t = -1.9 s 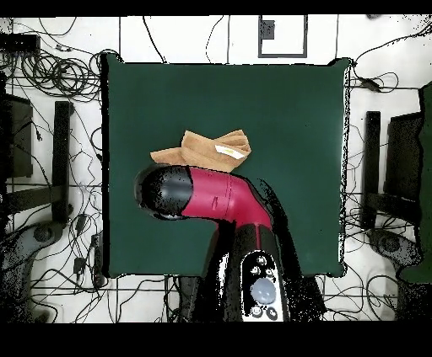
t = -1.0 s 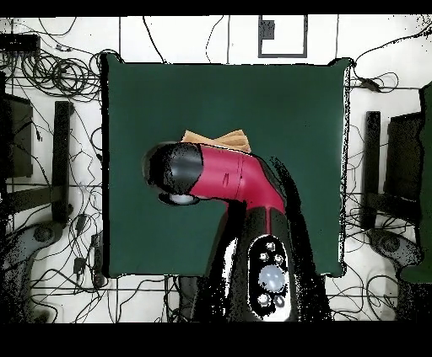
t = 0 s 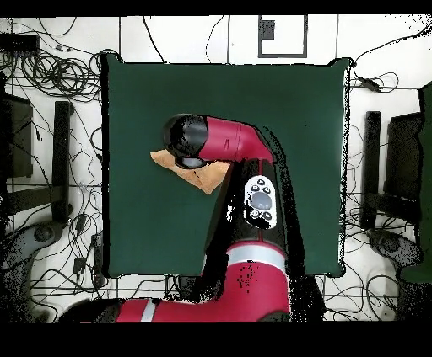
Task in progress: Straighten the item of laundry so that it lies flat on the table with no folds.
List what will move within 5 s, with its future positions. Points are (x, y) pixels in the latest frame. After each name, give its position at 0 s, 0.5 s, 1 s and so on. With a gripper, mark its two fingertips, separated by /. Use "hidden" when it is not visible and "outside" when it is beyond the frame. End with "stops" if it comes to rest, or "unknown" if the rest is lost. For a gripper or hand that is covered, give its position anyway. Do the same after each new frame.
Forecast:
gripper: (191, 149)/(205, 150) (196, 145)/(209, 146) (192, 142)/(205, 143) (179, 138)/(192, 139) (185, 133)/(198, 135) (191, 134)/(204, 136) (186, 139)/(198, 141) (174, 140)/(187, 143) (176, 140)/(188, 144) (176, 140)/(188, 143) (182, 140)/(187, 142)

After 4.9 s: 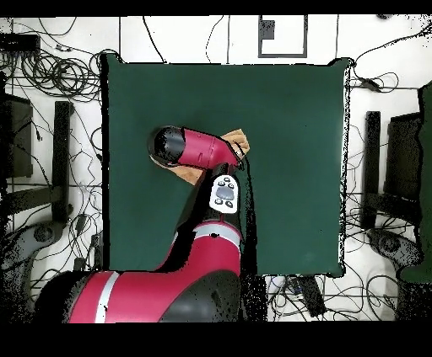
tan towel: (208, 159) (208, 159) (208, 159) (208, 160) (209, 161) (212, 163) (214, 164) (217, 165) (220, 167) (224, 169) (225, 169)
gripper: (182, 140)/(187, 142) (186, 140)/(186, 140) (186, 145)/(186, 145) (206, 145)/(206, 145) (236, 155)/(236, 155) (258, 166)/(258, 166) (263, 180)/(263, 180) (265, 187)/(265, 187) (273, 195)/(273, 195) (277, 199)/(277, 199) (277, 198)/(277, 198)

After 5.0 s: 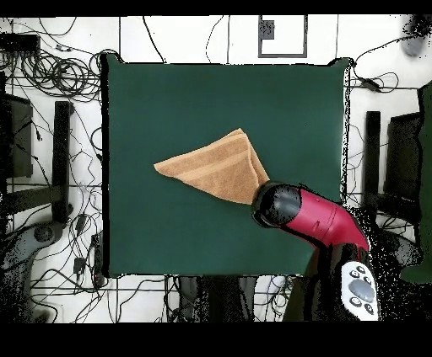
gripper: (277, 198)/(277, 198) (275, 197)/(275, 197) (275, 194)/(275, 194) (270, 190)/(283, 196) (271, 190)/(283, 196) (269, 180)/(282, 186) (260, 159)/(272, 164) (246, 154)/(258, 158) (245, 155)/(257, 157) (239, 151)/(251, 152) (239, 150)/(252, 151)

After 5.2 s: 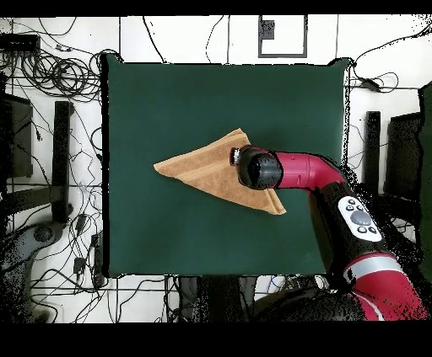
gripper: (239, 151)/(251, 151) (238, 151)/(250, 151) (234, 152)/(246, 152) (233, 154)/(245, 154) (240, 157)/(252, 157) (246, 158)/(259, 159) (249, 162)/(261, 162) (245, 162)/(257, 163) (243, 166)/(256, 166) stops

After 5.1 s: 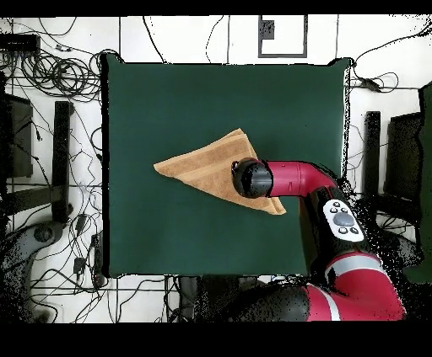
tan towel: (227, 171) (227, 171) (227, 170) (227, 170) (227, 170) (227, 171) (227, 172) (227, 174) (223, 180) (218, 188) (218, 190)
gripper: (243, 165)/(255, 166) (244, 165)/(255, 166) (248, 165)/(248, 165) (248, 165)/(248, 165) (246, 166)/(246, 166) (244, 168)/(244, 168) (239, 179)/(239, 179) (227, 201)/(227, 201) (211, 219)/(211, 219) (209, 223)/(209, 223) (213, 223)/(213, 223)

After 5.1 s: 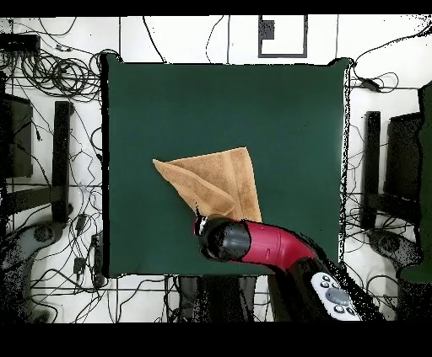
gripper: (213, 223)/(213, 223) (211, 224)/(211, 224) (210, 214)/(210, 214) (210, 207)/(210, 207) (216, 208)/(216, 208) (218, 208)/(218, 208) (217, 208)/(218, 208) (209, 205)/(221, 205) (207, 200)/(219, 201) (212, 192)/(225, 193) (212, 181)/(225, 183)

